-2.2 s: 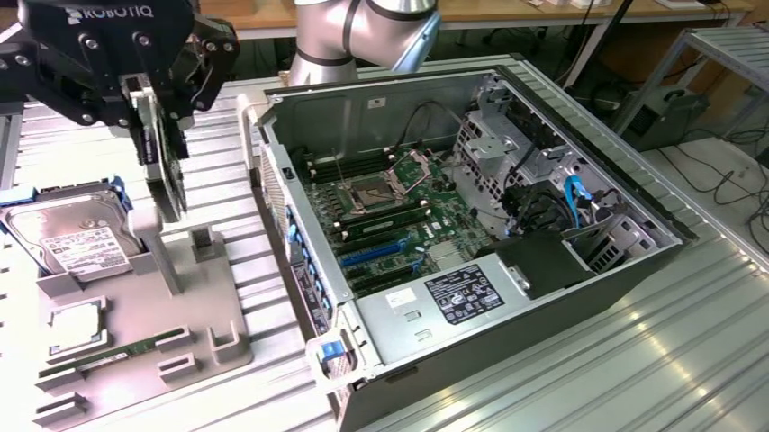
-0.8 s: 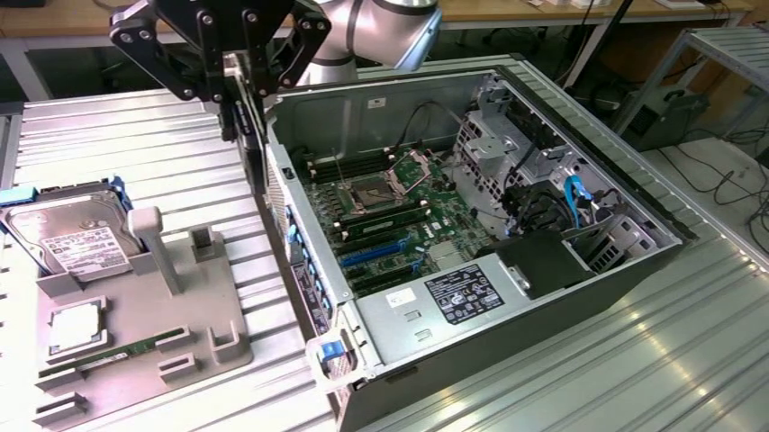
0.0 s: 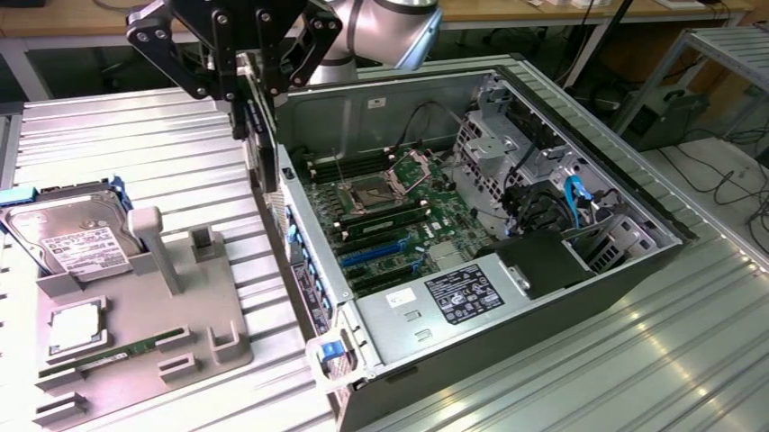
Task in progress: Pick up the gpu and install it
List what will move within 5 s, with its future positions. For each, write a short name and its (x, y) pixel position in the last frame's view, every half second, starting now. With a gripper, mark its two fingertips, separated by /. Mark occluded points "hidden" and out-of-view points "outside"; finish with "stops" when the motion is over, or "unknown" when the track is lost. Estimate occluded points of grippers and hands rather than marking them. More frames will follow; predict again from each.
graphics card with fan: (261, 127) (268, 125) (277, 123) (284, 122) (292, 121) (299, 120) (307, 118) (314, 117) (320, 116) (327, 115) (334, 114)
gripper: (266, 128)/(243, 132) (273, 127)/(251, 131) (279, 126)/(258, 130) (287, 125)/(265, 128) (292, 124)/(271, 128) (301, 123)/(280, 126) (308, 122)/(287, 125) (315, 121)/(294, 124) (320, 120)/(300, 123) (327, 119)/(307, 122) (334, 118)/(314, 121)

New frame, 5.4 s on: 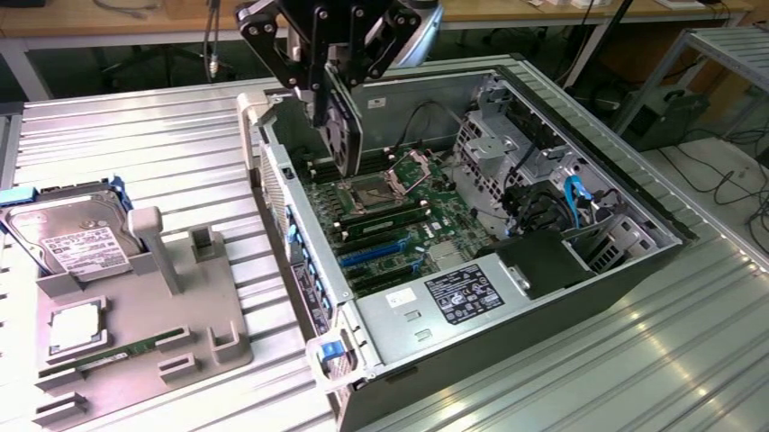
graphics card with fan: (339, 113) (347, 112) (355, 110) (363, 109) (372, 106) (382, 105) (389, 103) (395, 102) (401, 101) (406, 99) (412, 98)
gripper: (338, 117)/(318, 120) (343, 116)/(324, 119) (351, 115)/(332, 118) (362, 114)/(343, 116) (370, 112)/(351, 115) (377, 111)/(359, 114) (386, 110)/(368, 112) (393, 109)/(375, 111) (399, 108)/(382, 111) (405, 107)/(387, 110) (411, 106)/(394, 109)

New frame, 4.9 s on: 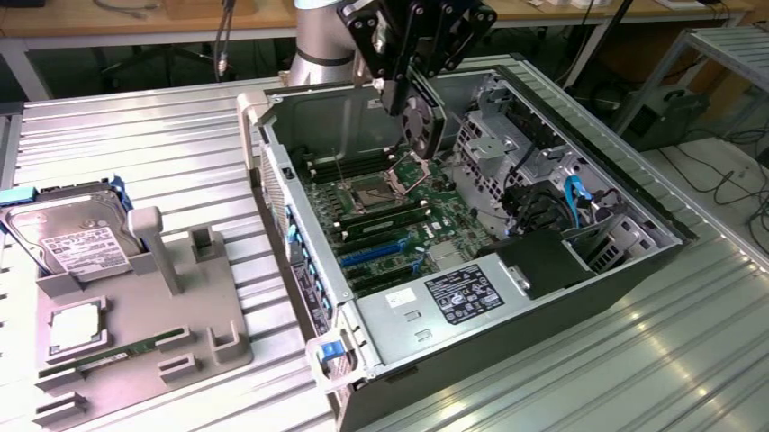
graphics card with fan: (411, 98) (418, 97) (424, 96) (431, 95) (438, 94) (445, 93) (453, 92) (456, 91) stops
gripper: (410, 106)/(393, 109) (416, 105)/(399, 108) (422, 104)/(405, 107) (427, 104)/(411, 106) (435, 103)/(419, 105) (442, 101)/(426, 104) (452, 100)/(436, 102) (460, 99)/(445, 101) stops

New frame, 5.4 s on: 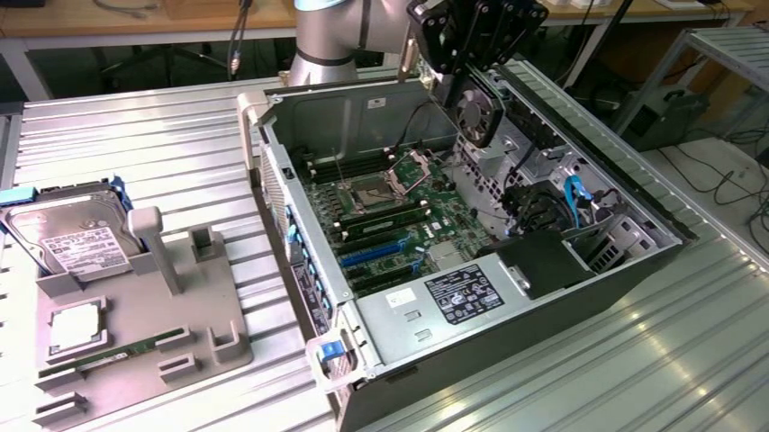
graphics card with fan: (460, 89) (458, 88) (457, 88) (455, 87) (453, 86) (452, 86) (450, 85) (449, 84) stops

